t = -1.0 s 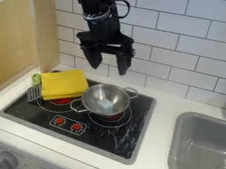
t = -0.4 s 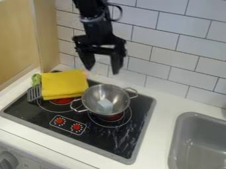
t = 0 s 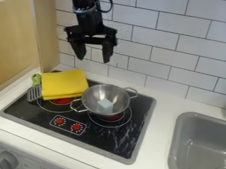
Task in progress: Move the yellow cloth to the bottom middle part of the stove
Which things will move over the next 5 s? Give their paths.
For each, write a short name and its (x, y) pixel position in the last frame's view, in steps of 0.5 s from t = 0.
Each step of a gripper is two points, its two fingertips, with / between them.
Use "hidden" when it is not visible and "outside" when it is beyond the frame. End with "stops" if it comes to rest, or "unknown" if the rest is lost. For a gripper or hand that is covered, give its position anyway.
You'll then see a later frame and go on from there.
yellow cloth: (64, 84) (64, 84) (64, 84) (64, 84) (64, 85) (64, 85) (63, 89) (61, 93) (60, 98) (58, 105) (58, 113)
grey spatula with green handle: (35, 89) (35, 89) (35, 89) (35, 89) (35, 89) (35, 89) (34, 89) (32, 89) (30, 89) stops
black robot gripper: (81, 59)/(106, 62) (64, 57)/(89, 61) (56, 66)/(81, 68) (52, 73)/(76, 76) (51, 77)/(75, 80) (51, 81)/(74, 83) (49, 85)/(73, 88) (47, 90)/(72, 93) (45, 95)/(70, 98) (42, 102)/(68, 105) (42, 109)/(69, 113)

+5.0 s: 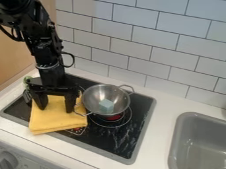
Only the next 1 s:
black robot gripper: (42, 109)/(69, 113) (44, 107)/(70, 110) (47, 93)/(74, 95)

